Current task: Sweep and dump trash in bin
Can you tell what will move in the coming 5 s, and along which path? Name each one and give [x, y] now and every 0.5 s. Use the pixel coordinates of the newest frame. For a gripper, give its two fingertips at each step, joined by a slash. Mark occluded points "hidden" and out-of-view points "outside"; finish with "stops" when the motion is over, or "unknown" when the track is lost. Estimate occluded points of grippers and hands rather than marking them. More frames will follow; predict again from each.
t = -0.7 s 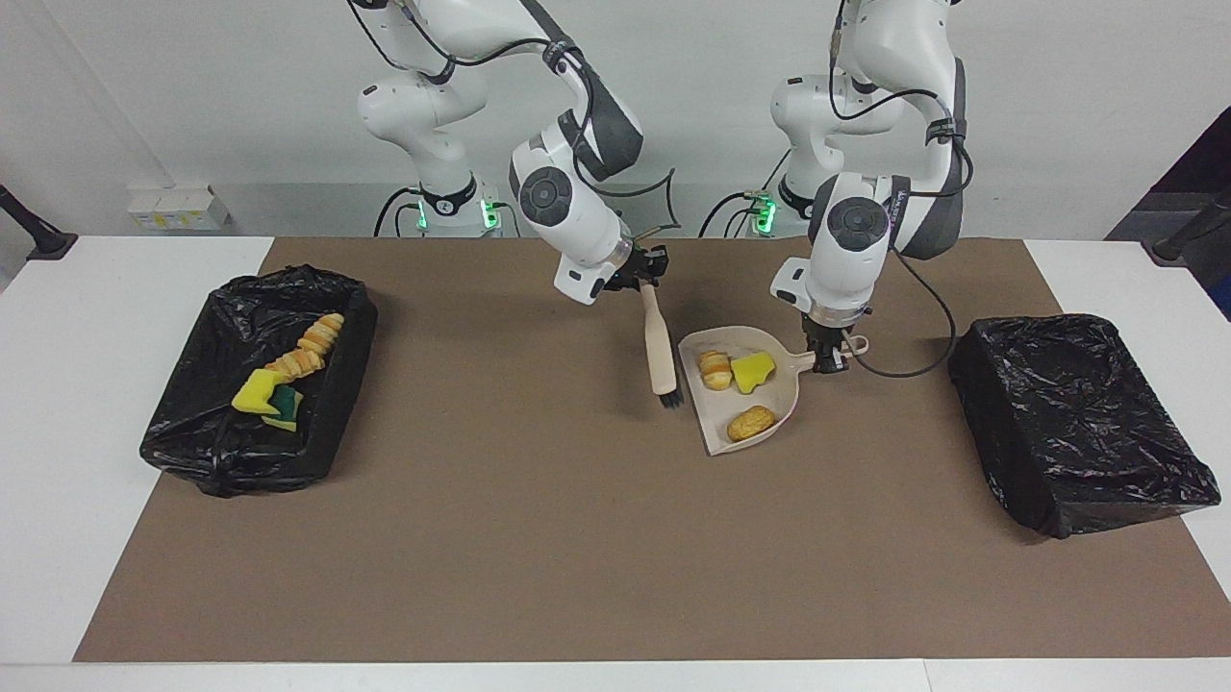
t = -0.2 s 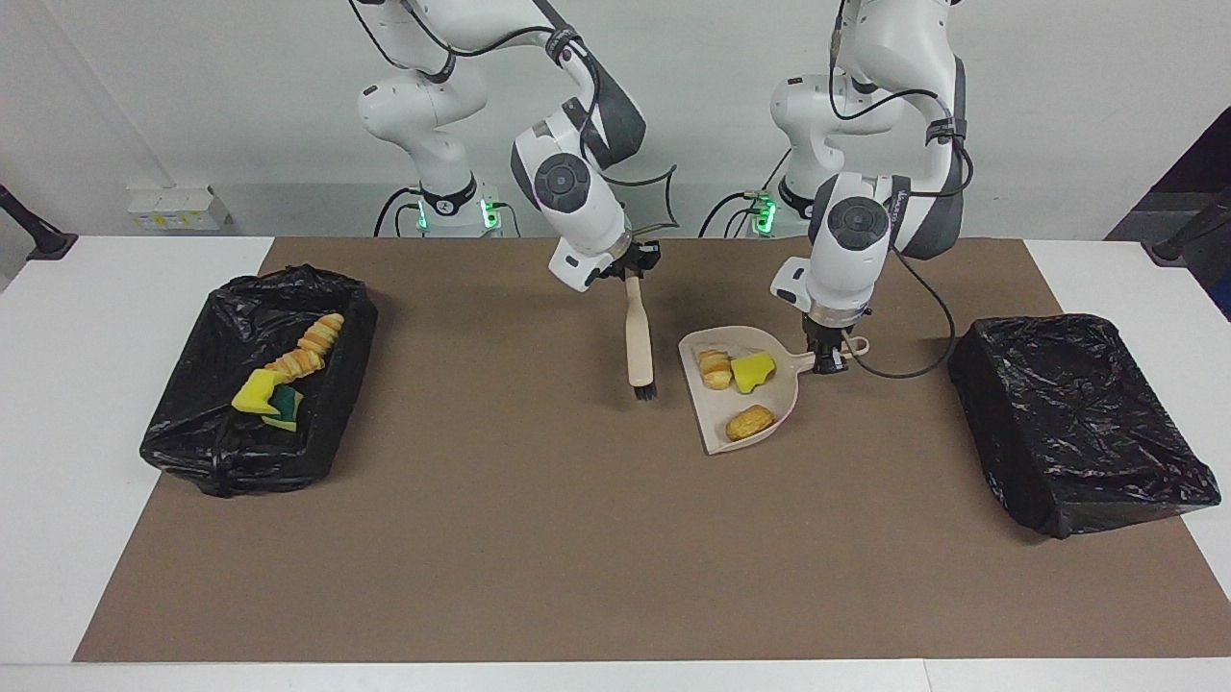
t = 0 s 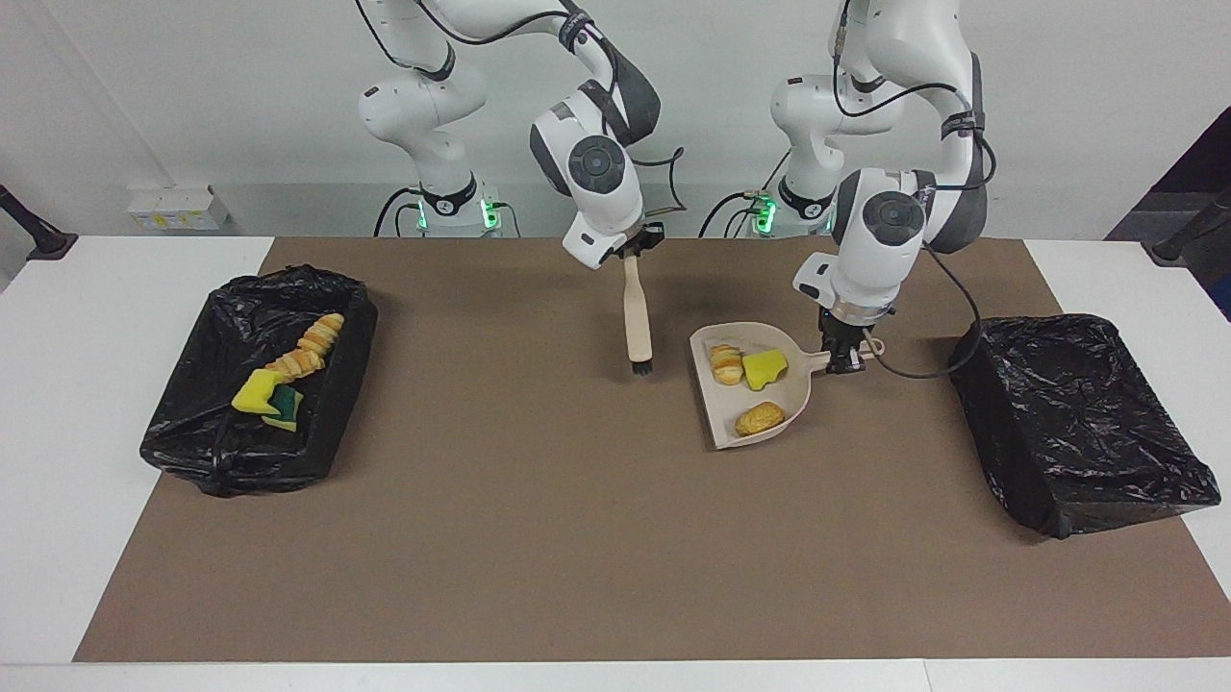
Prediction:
wooden-handled brush: [637, 315] [642, 286] [655, 268] [657, 262] [655, 258] stops
beige dustpan: [756, 379] [778, 376] [840, 376] [997, 353] [1092, 350] [1131, 365] [1153, 362] [1146, 350] [1126, 341] [940, 382] [852, 399]
small croissant: [727, 363] [748, 359] [805, 359] [954, 336] [1040, 333] [1069, 349] [1044, 359] [1018, 361] stops
yellow sponge piece: [764, 367] [786, 364] [846, 363] [999, 338] [1087, 333] [1118, 345] [1097, 359] [1067, 362] stops
golden bread roll: [760, 417] [783, 414] [854, 415] [1030, 387] [1120, 381] [1136, 396] [1093, 405] [1056, 408] stops
robot's left gripper: [841, 354]/[847, 369] [885, 352]/[892, 367] [970, 346]/[981, 360] [1098, 303]/[1114, 316] [1196, 291]/[1215, 305] outside outside outside [1195, 287]/[1210, 303] [1009, 328]/[1023, 343] [851, 333]/[868, 343]
robot's right gripper: [625, 239]/[638, 237] [649, 215]/[661, 214] [648, 212]/[660, 211] [644, 215]/[677, 213] [611, 241]/[661, 237] [530, 286]/[585, 278] [394, 319]/[455, 306] [265, 312]/[332, 309] [230, 281]/[298, 283] [278, 271]/[346, 273] [285, 268]/[354, 269]

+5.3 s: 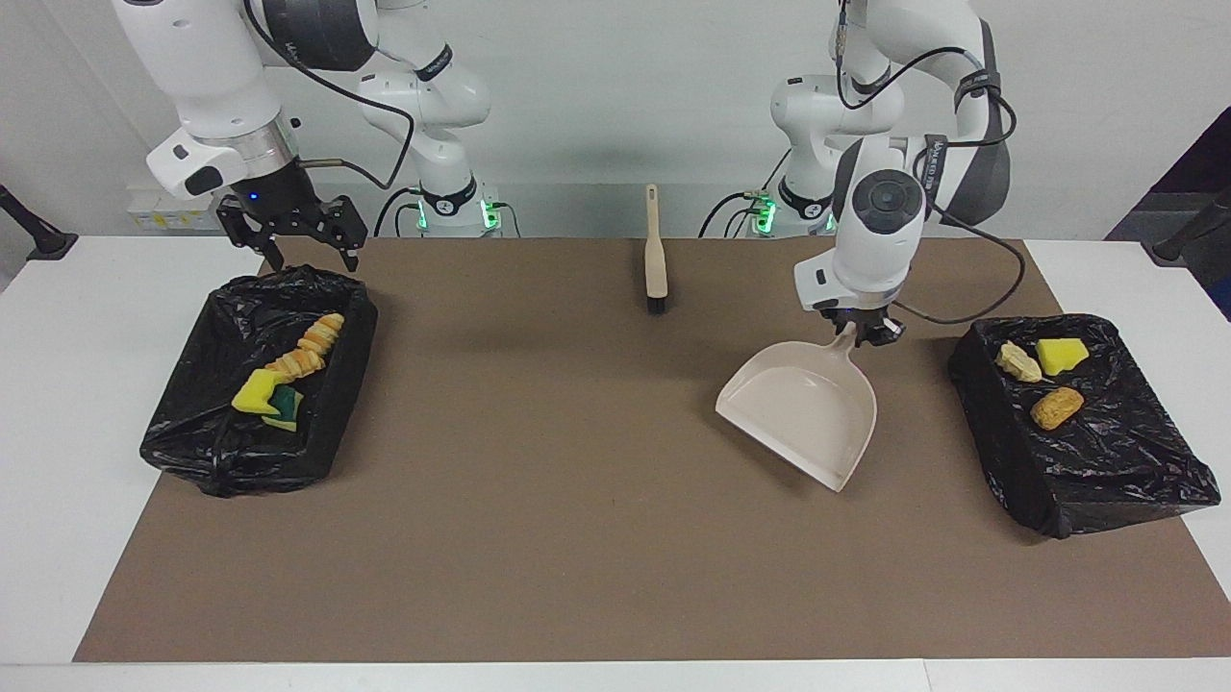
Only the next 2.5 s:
beige dustpan: [802, 408] [738, 417] [674, 426] [648, 412] stops
robot's left gripper: [777, 336]/[795, 340] [681, 356]/[697, 357] [640, 342]/[657, 345] [649, 341]/[678, 345] [716, 346]/[768, 346] [870, 293]/[934, 296]

